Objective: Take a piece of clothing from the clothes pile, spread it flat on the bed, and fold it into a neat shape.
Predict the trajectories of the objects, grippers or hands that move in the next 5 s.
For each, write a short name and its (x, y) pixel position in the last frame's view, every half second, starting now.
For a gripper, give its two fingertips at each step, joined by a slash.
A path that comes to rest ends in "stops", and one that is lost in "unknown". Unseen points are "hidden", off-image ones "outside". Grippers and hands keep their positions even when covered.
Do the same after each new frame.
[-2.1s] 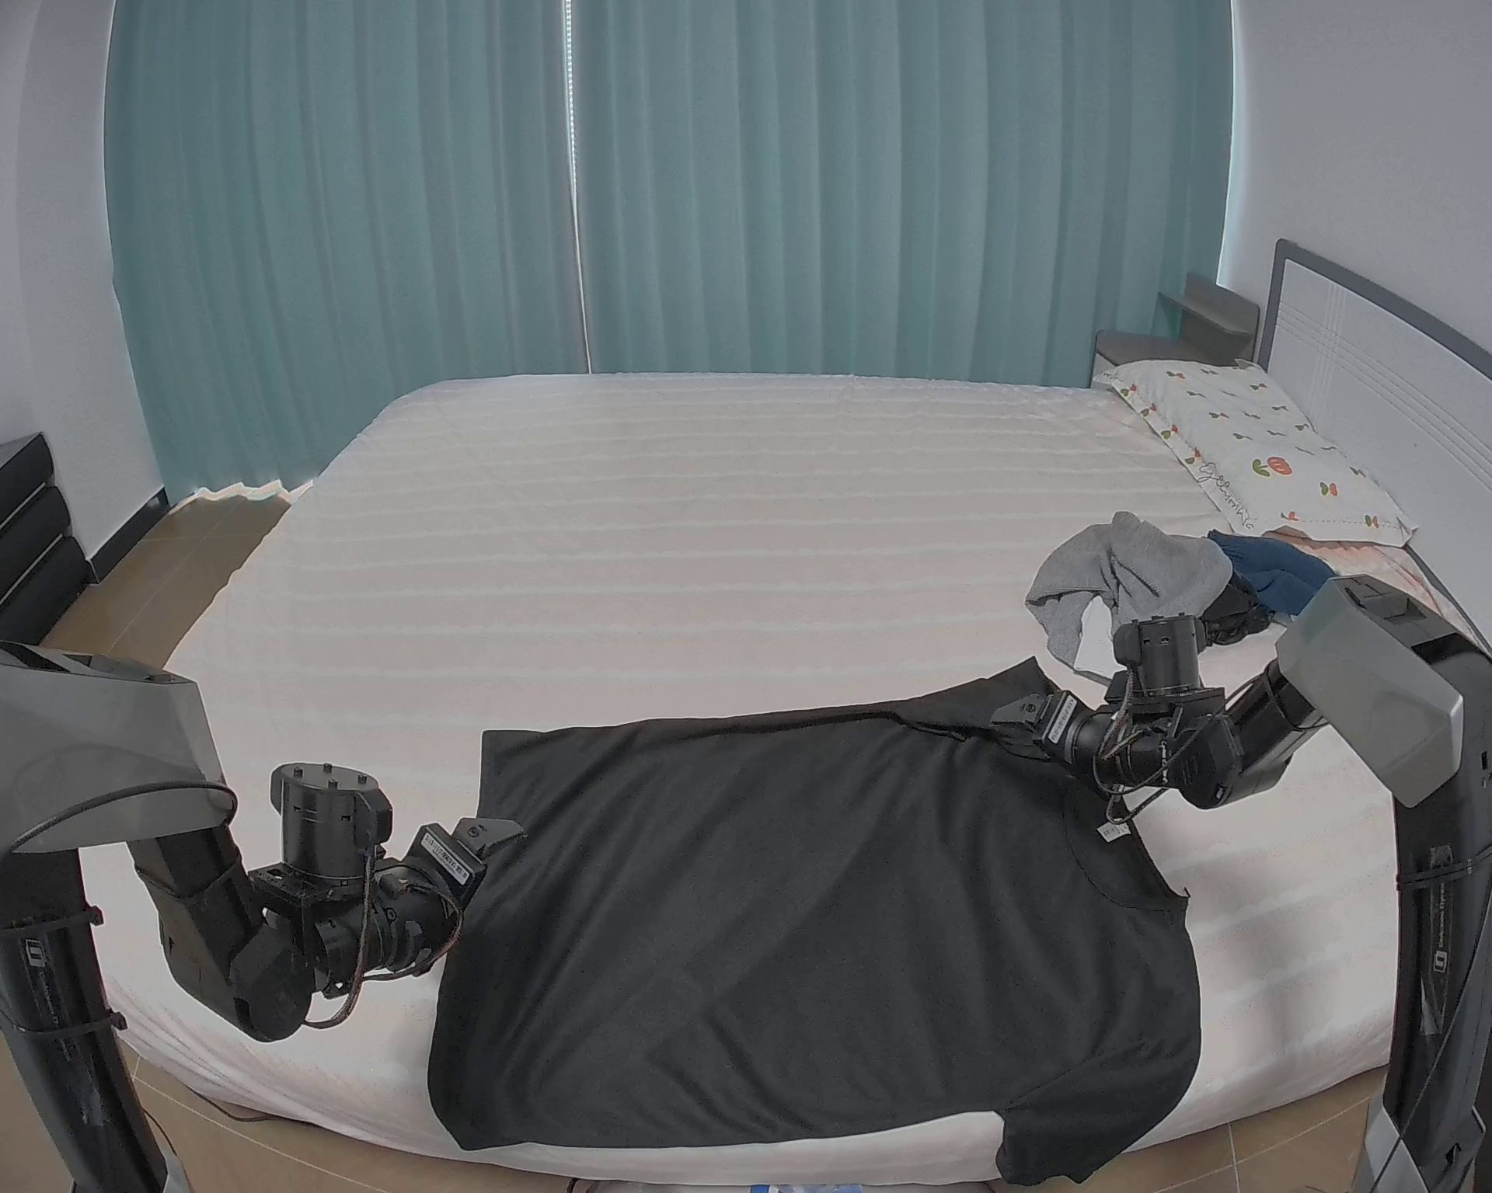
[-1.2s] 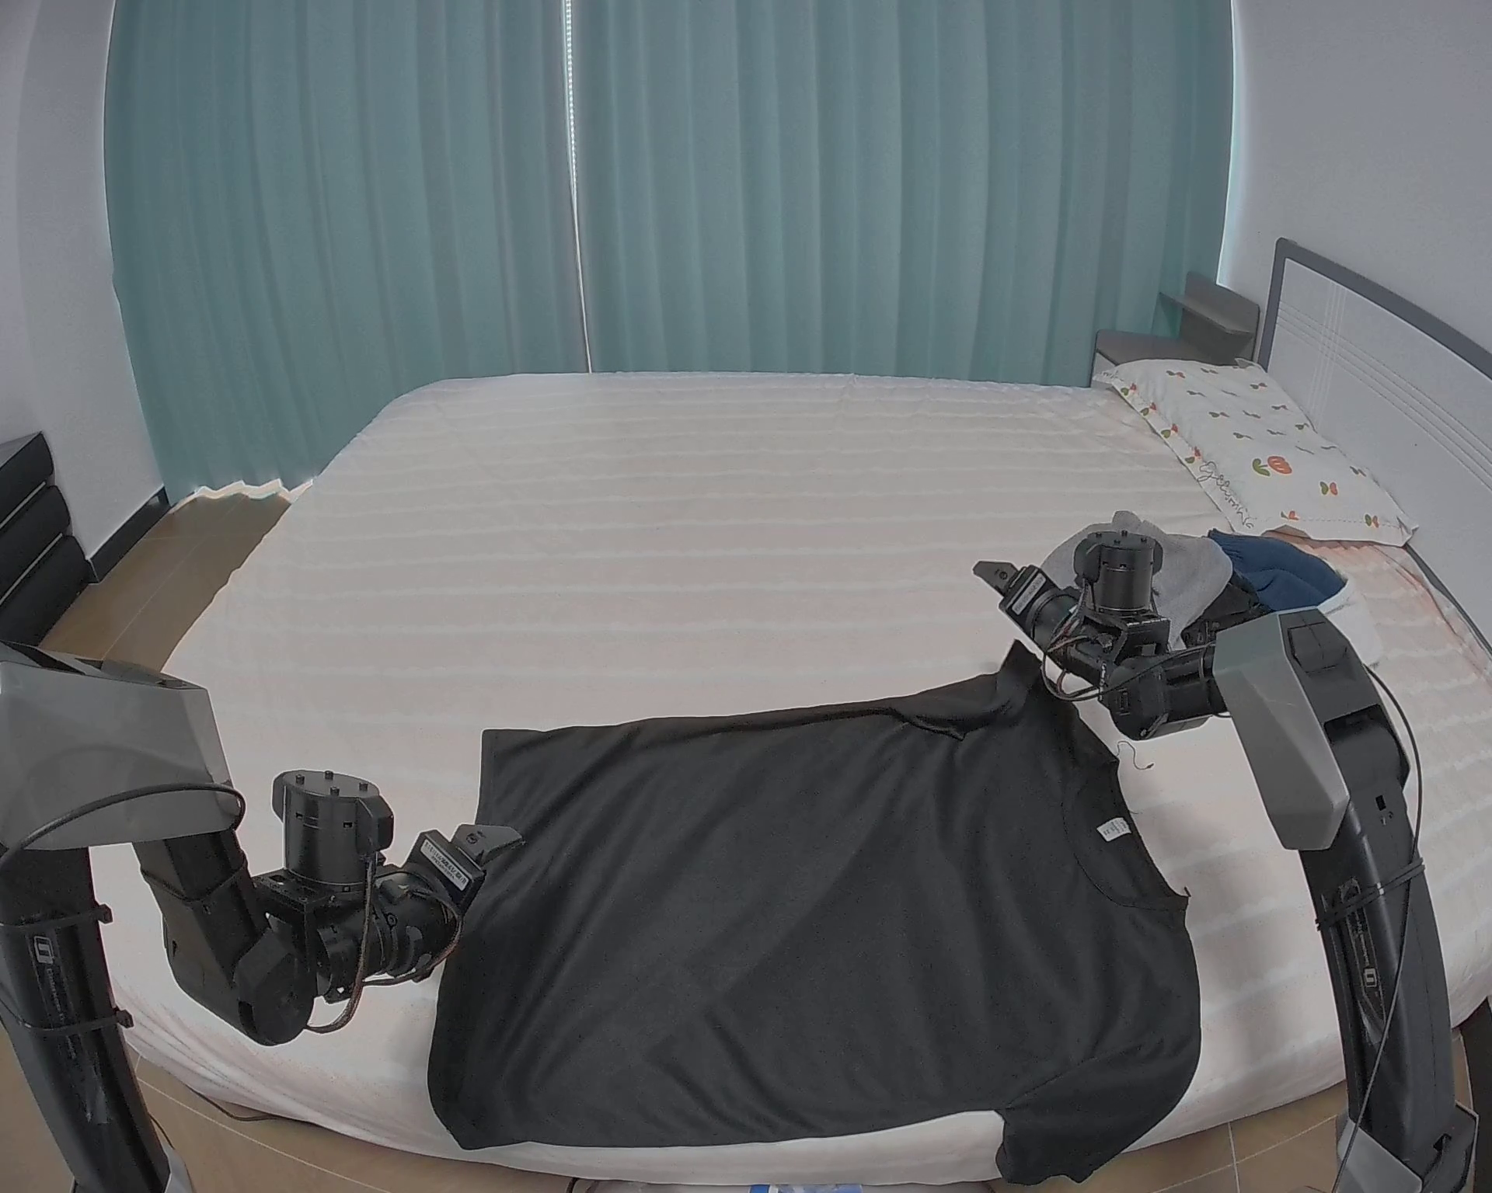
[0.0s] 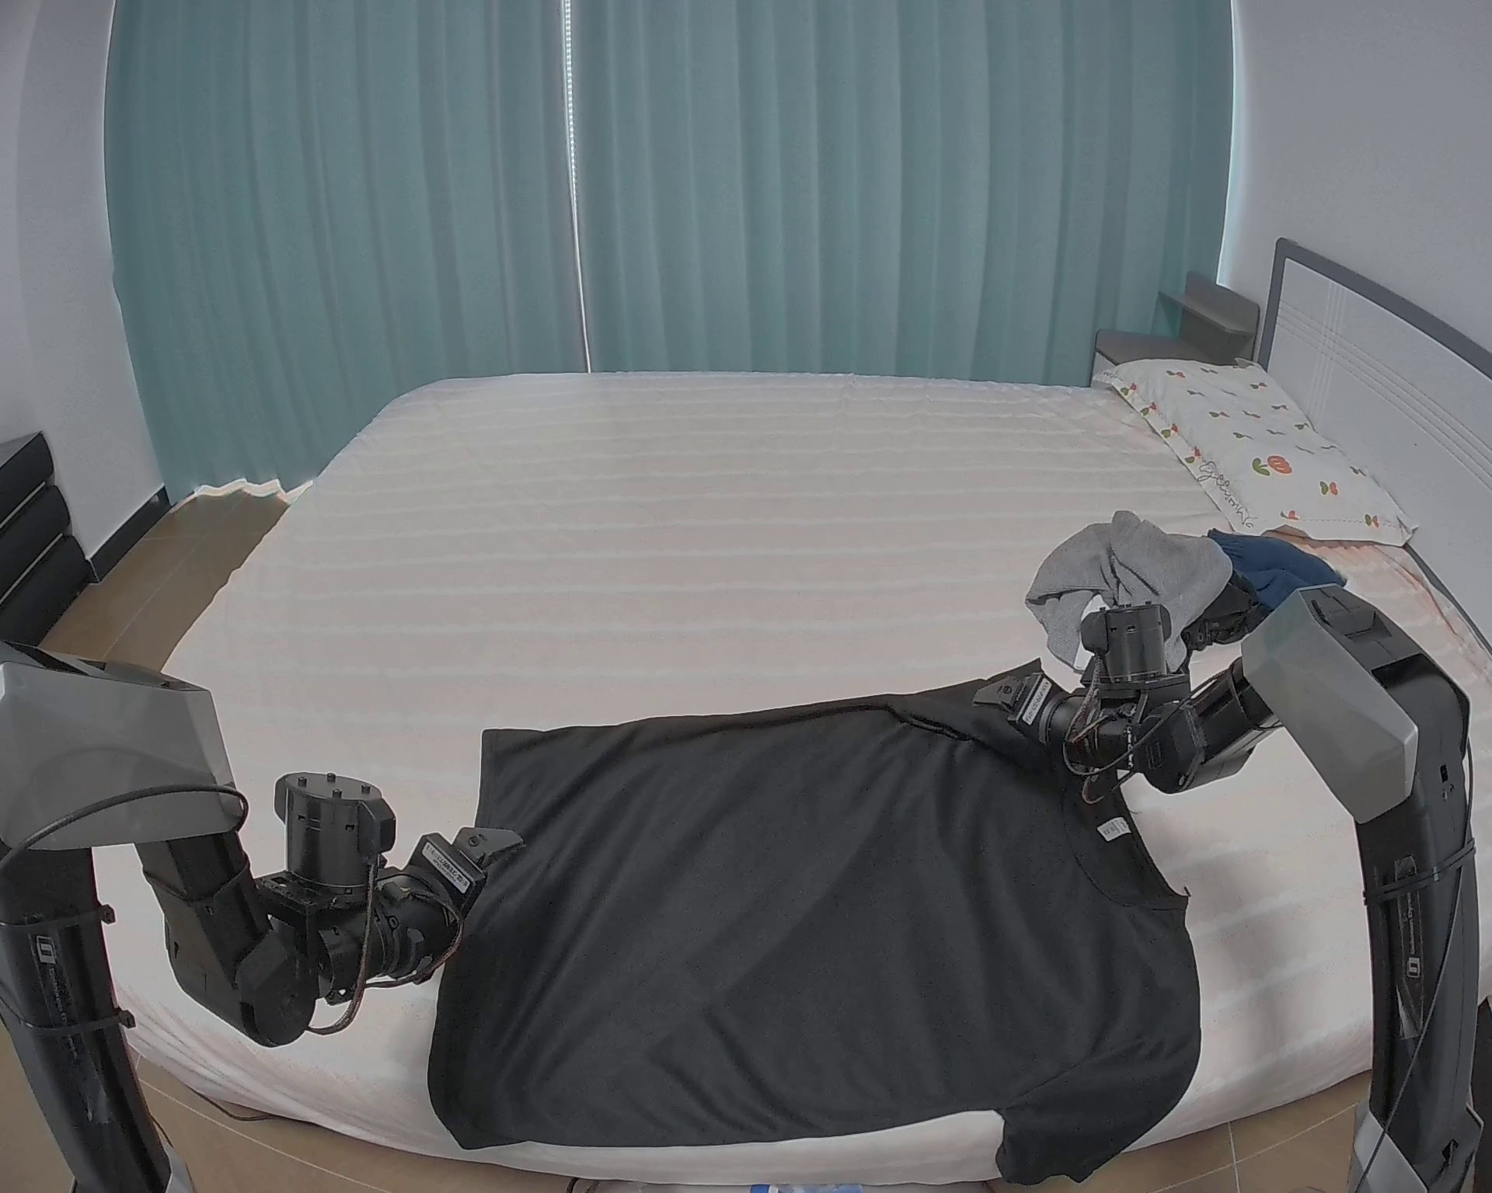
robot's left gripper: (466, 928)/(516, 844) (466, 929)/(517, 845) (466, 929)/(517, 845) (466, 929)/(517, 845) (466, 928)/(517, 845) (465, 929)/(516, 845) (462, 910)/(506, 821) (450, 775)/(495, 687) (470, 735)/(527, 670) (472, 764)/(530, 702) (477, 704)/(480, 700)
robot's right gripper: (988, 688)/(1052, 739) (992, 698)/(1060, 748) (988, 716)/(1059, 766) (1010, 701)/(1013, 704) (1011, 554)/(1014, 557) (991, 595)/(1030, 641) (1039, 597)/(1085, 653) (1054, 609)/(1101, 665) stops

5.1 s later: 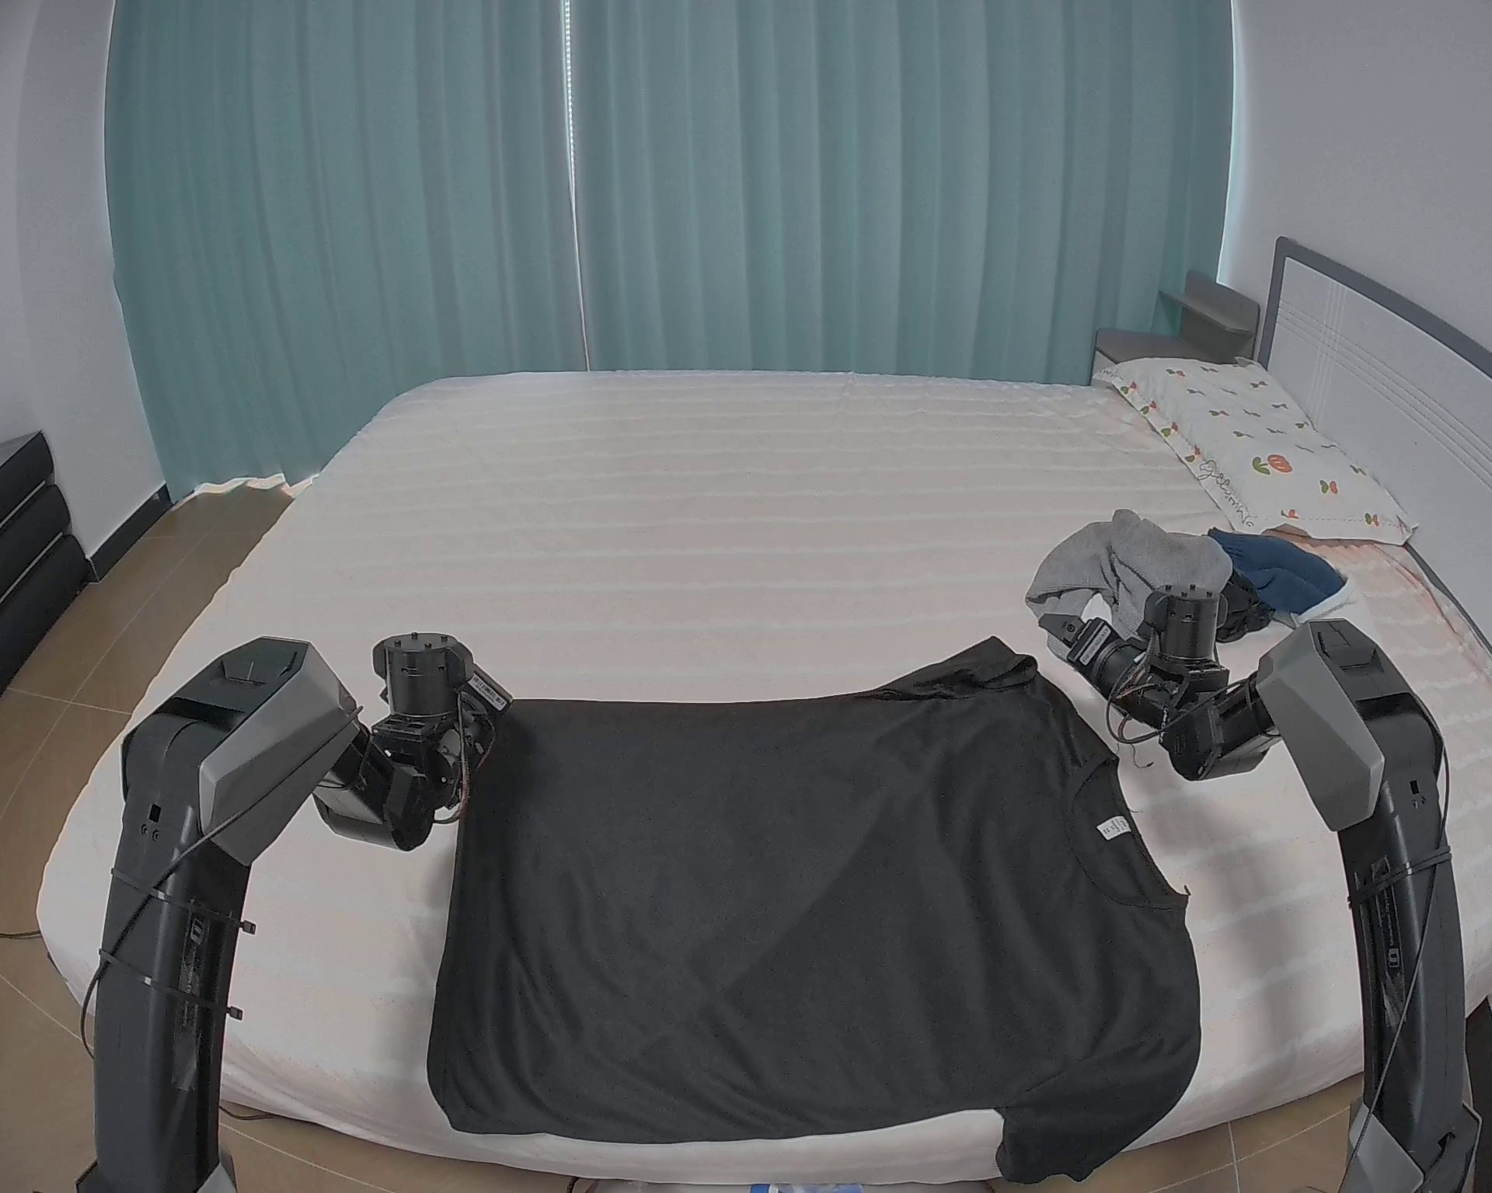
black T-shirt: (821, 911) (821, 911) (821, 911) (821, 904) (823, 892) (823, 891) (823, 895) (823, 893) (821, 871) (821, 834) (821, 829)
robot's left gripper: (473, 701)/(476, 697) (474, 702)/(477, 698) (476, 708)/(479, 705) (477, 700)/(480, 696) (470, 692)/(473, 688) (465, 701)/(478, 687) (444, 735)/(497, 672) (436, 747)/(493, 680) (434, 882)/(494, 806) (449, 928)/(503, 849) (456, 965)/(518, 893)
robot's right gripper: (1049, 612)/(1097, 663) (1038, 616)/(1087, 665) (1043, 662)/(1075, 687) (1072, 653)/(1075, 655) (1081, 636)/(1084, 638) (1077, 639)/(1081, 642) (1058, 620)/(1112, 664) (1075, 680)/(1131, 729) (1114, 749)/(1157, 821) (1121, 796)/(1149, 870) (1111, 840)/(1141, 911)

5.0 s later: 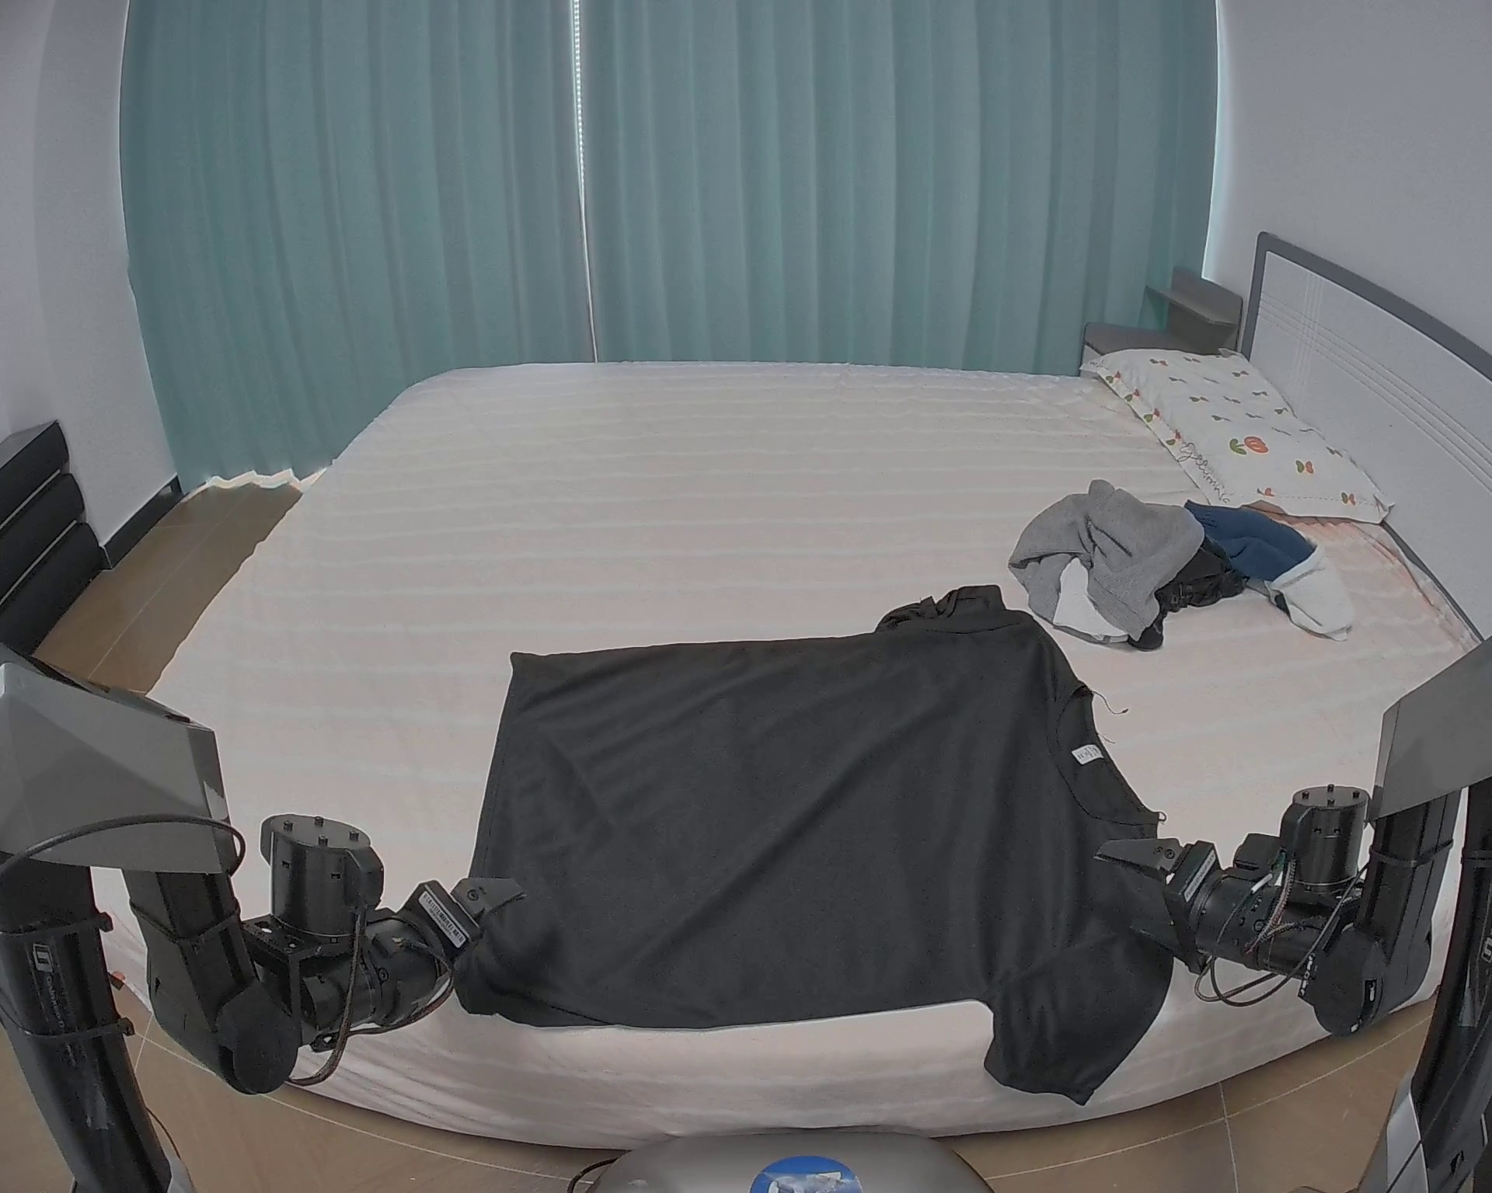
robot's left gripper: (456, 965)/(518, 893) (430, 1002)/(508, 949) (427, 1027)/(509, 982) (425, 1012)/(430, 1010) (433, 1011)/(439, 1010) (436, 1014)/(442, 1012) (434, 1011)/(439, 1010) (432, 990)/(437, 989) stops
robot's right gripper: (1111, 840)/(1141, 911) (1111, 843)/(1141, 914) (1111, 845)/(1141, 916) (1108, 866)/(1148, 925) (1103, 914)/(1158, 950) (1111, 925)/(1172, 957) (1144, 911)/(1147, 913) (1145, 890)/(1149, 892) (1120, 897)/(1180, 927) (1098, 968)/(1162, 978) (1085, 985)/(1148, 994)

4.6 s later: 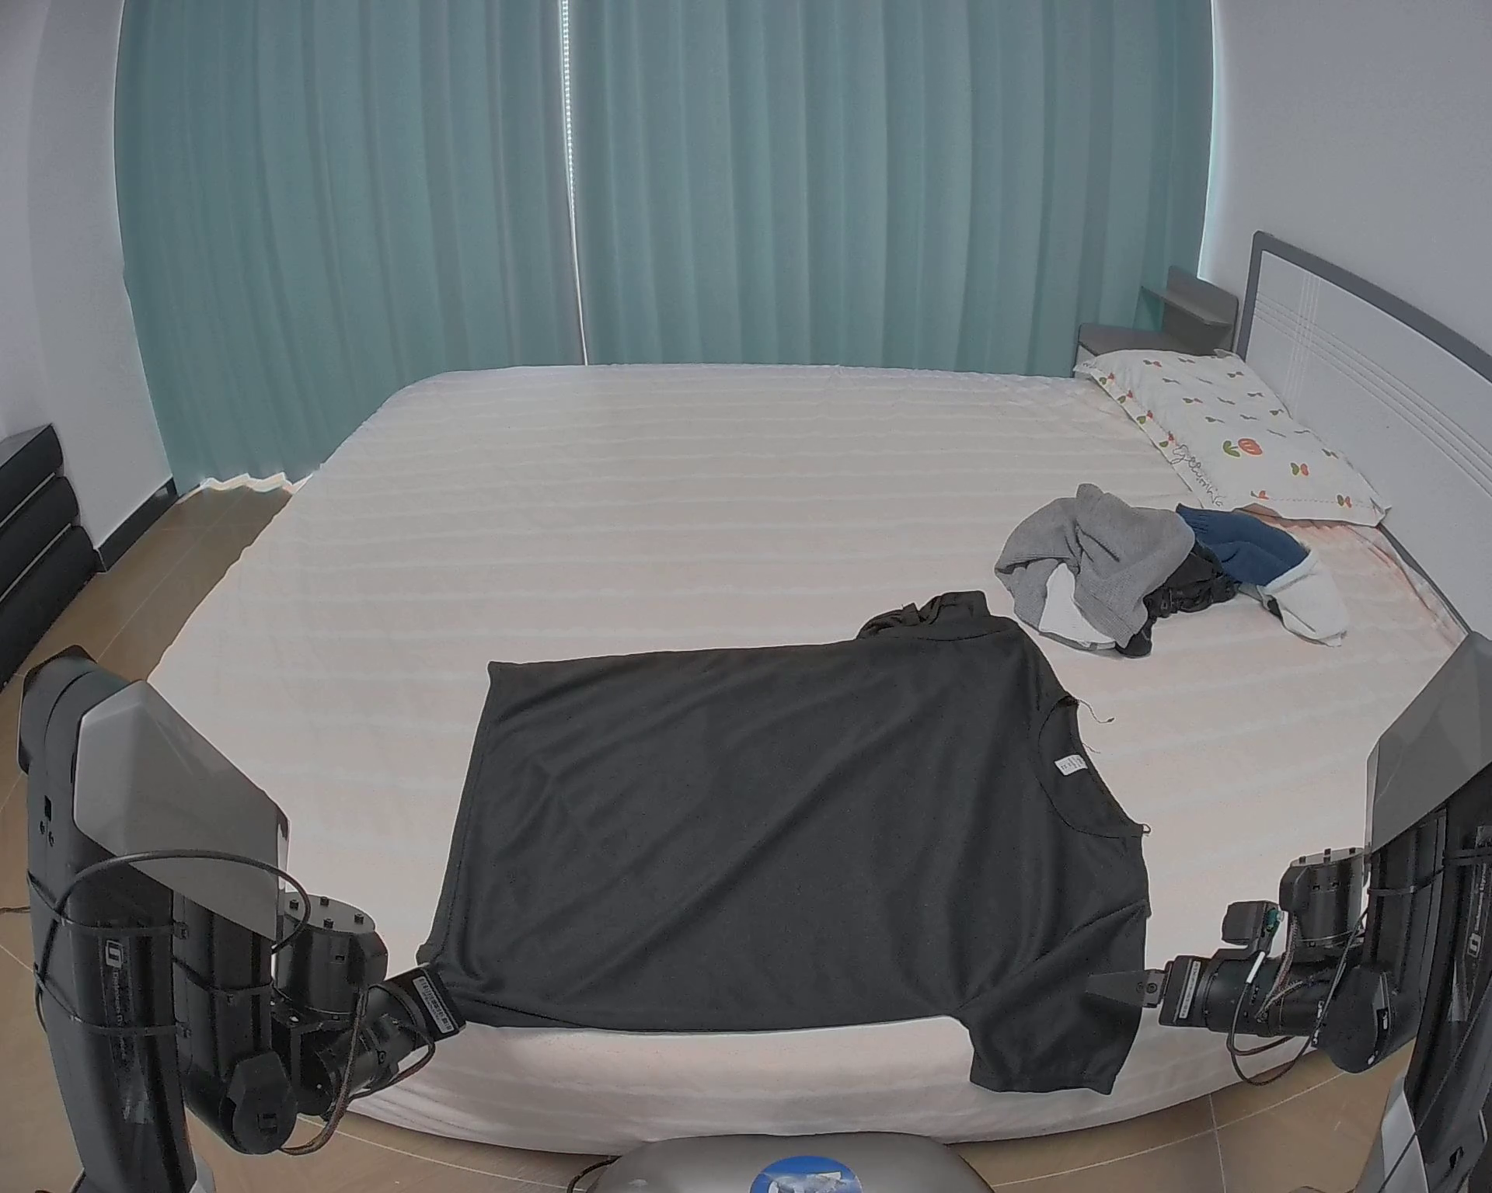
black T-shirt: (797, 834) (799, 833) (800, 833) (802, 832) (807, 843) (810, 860) (800, 874) stops
robot's left gripper: (431, 992)/(436, 990) (431, 993)/(436, 991) (429, 992)/(434, 990) (419, 988)/(424, 986) (421, 1028)/(426, 1026) (413, 1049)/(419, 1049) (397, 1086)/(403, 1086) (400, 1078)/(406, 1078) stops
robot's right gripper: (1094, 973)/(1158, 982) (1084, 986)/(1148, 994) (1134, 980)/(1138, 981) (1158, 1008)/(1162, 1008) (1189, 1010)/(1193, 1009) (1215, 1033)/(1219, 1032) (1237, 1057)/(1242, 1055) (1223, 1046)/(1228, 1045) (1142, 1004)/(1205, 1004) (1104, 925)/(1169, 949) (1109, 946)/(1142, 959)

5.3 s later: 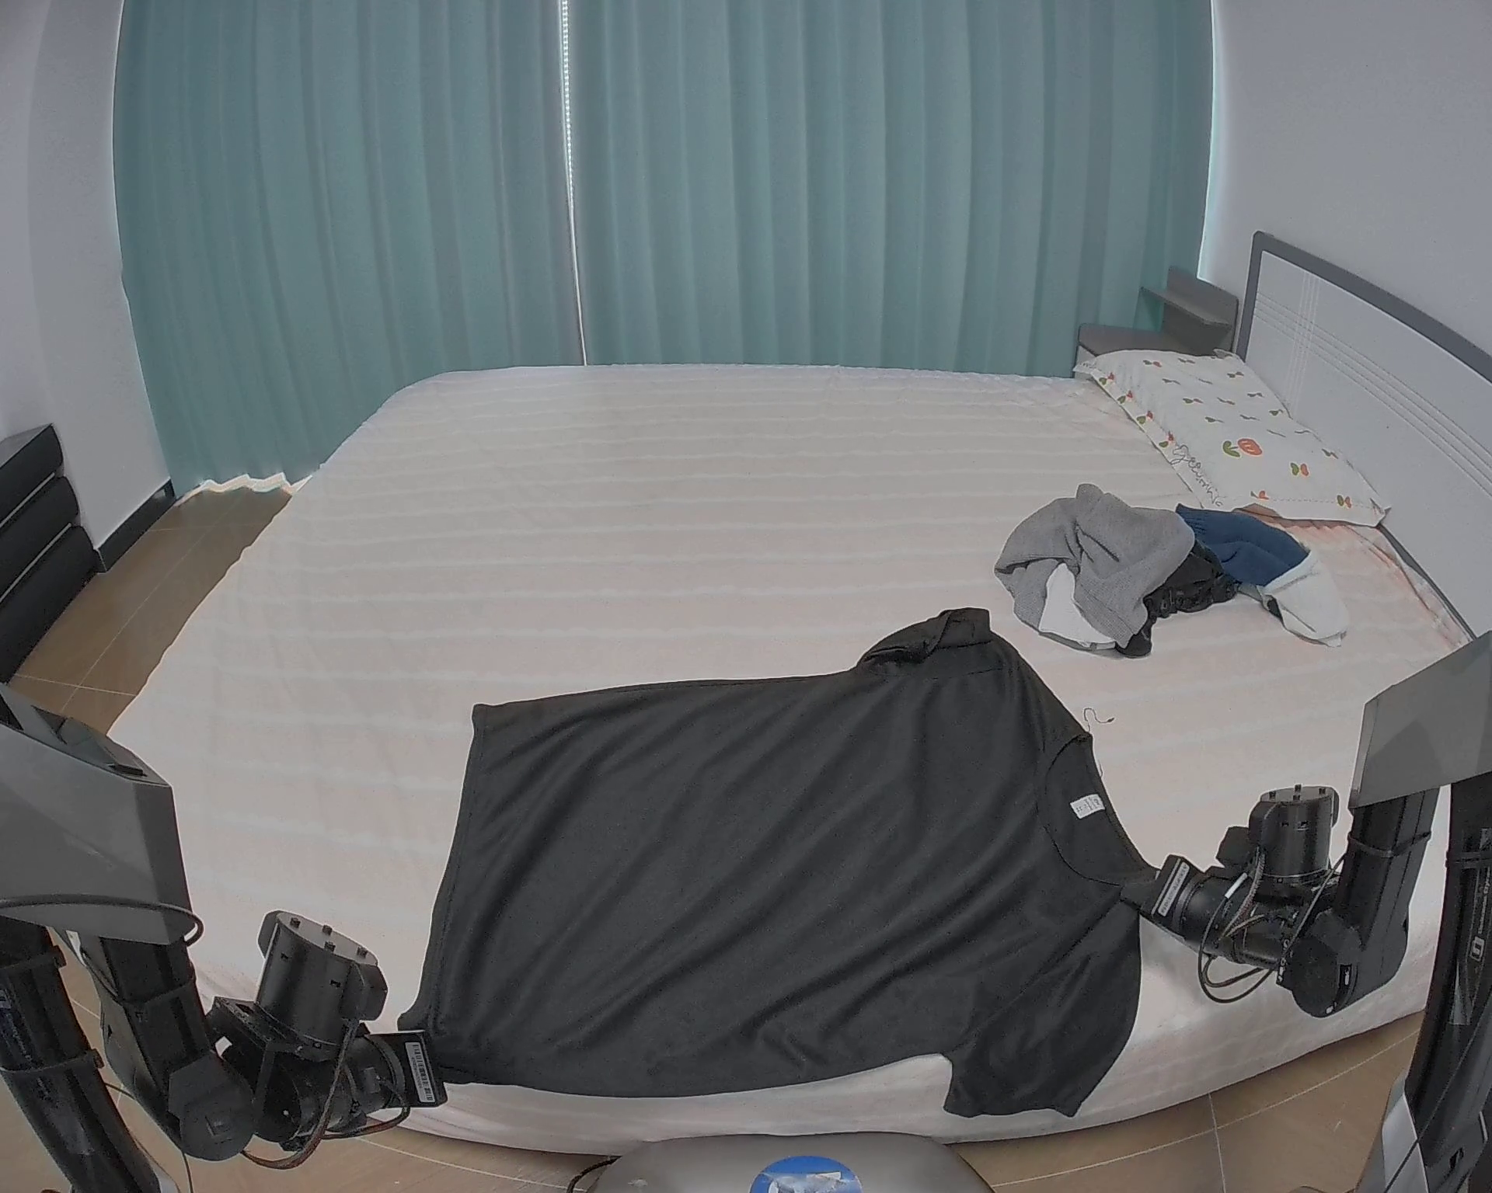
robot's left gripper: (409, 1057)/(415, 1056) (414, 1054)/(420, 1053) (415, 1056)/(421, 1056) (414, 1056)/(420, 1056) (414, 1056)/(420, 1056) (412, 1055)/(418, 1054) (407, 1054)/(413, 1054) (393, 1067)/(399, 1067) (377, 1081)/(383, 1081) (364, 1093)/(371, 1094) (384, 1008)/(390, 1007)
robot's right gripper: (1129, 883)/(1133, 885) (1120, 863)/(1131, 870) (1115, 885)/(1165, 915) (1106, 977)/(1164, 988) (1087, 989)/(1141, 994) (1141, 989)/(1145, 989) (1175, 1031)/(1179, 1030) (1190, 1049)/(1194, 1048) (1203, 1061)/(1208, 1059) (1222, 1093)/(1226, 1091) (1212, 1016)/(1217, 1015)

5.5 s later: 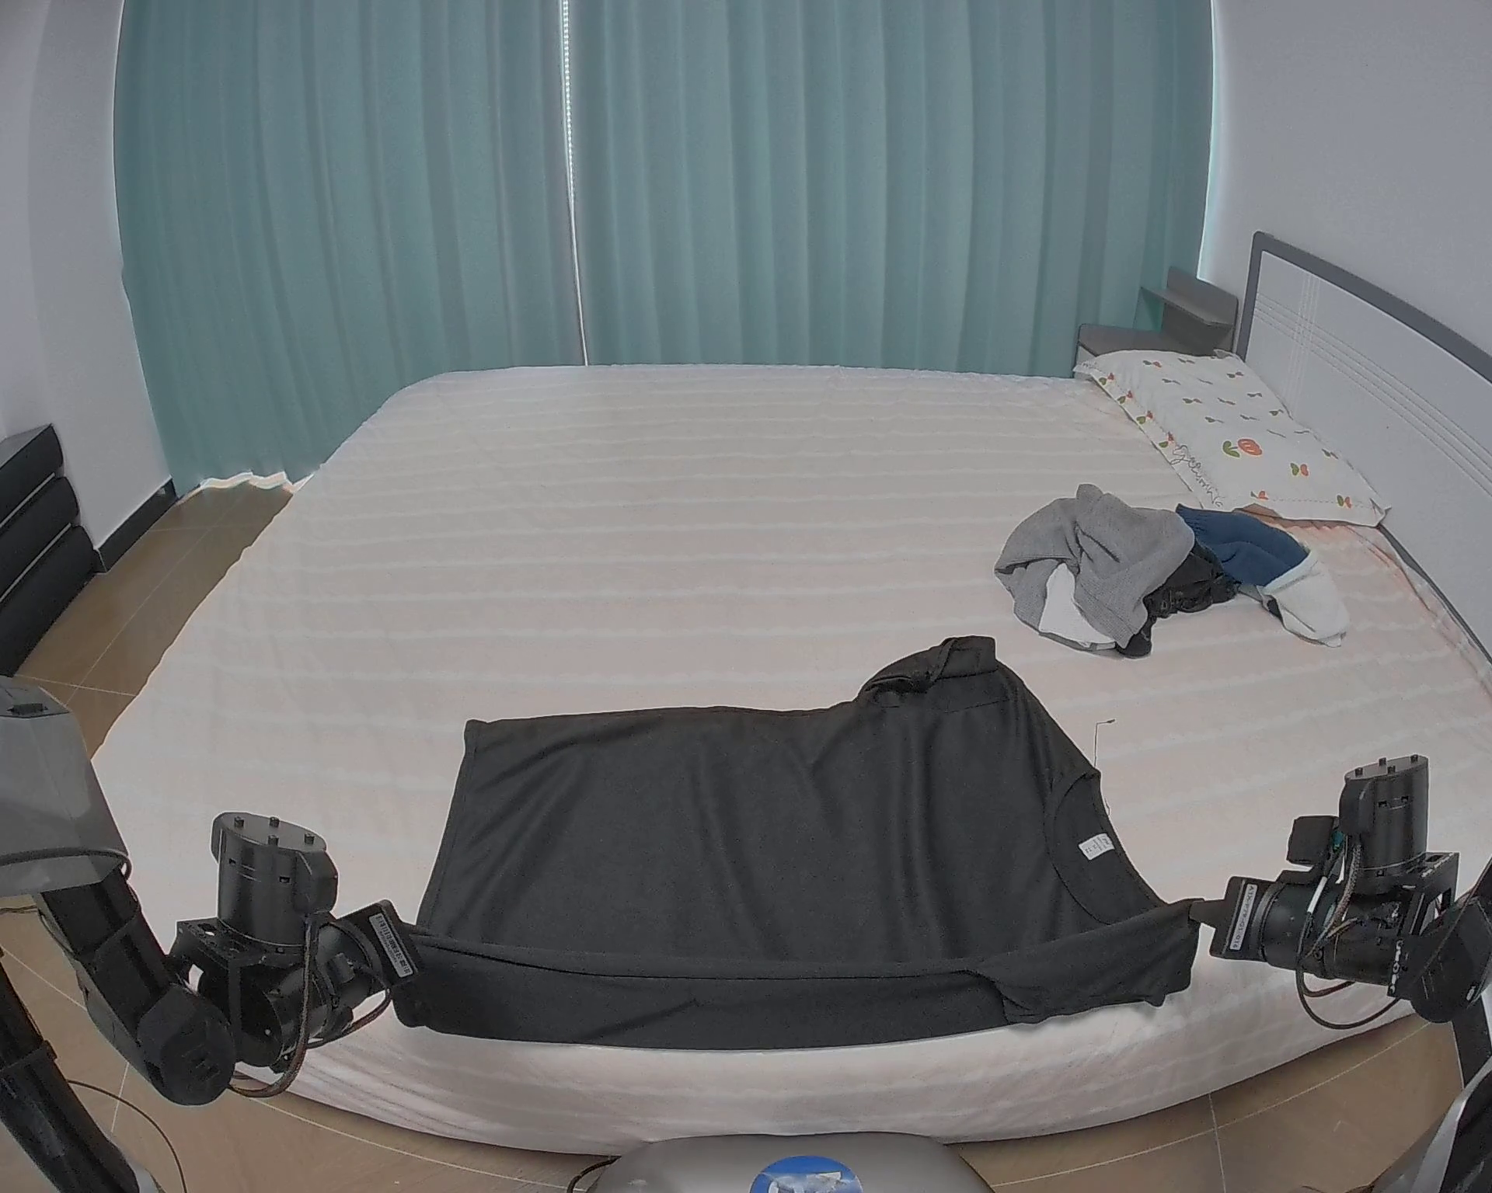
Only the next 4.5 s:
robot's left gripper: (385, 935)/(391, 933) (399, 913)/(404, 910) (414, 884)/(418, 881) (437, 879)/(441, 875) (422, 872)/(426, 868) (419, 866)/(423, 862) (421, 884)/(453, 851) (413, 900)/(464, 822) (403, 906)/(437, 816) (402, 900)/(436, 810)
robot's right gripper: (1201, 897)/(1205, 898) (1201, 862)/(1205, 864) (1178, 822)/(1182, 823) (1155, 833)/(1158, 835) (1143, 820)/(1147, 823) (1143, 814)/(1146, 816) (1115, 808)/(1144, 832) (1106, 784)/(1156, 845) (1053, 830)/(1104, 897) (1044, 865)/(1091, 934)

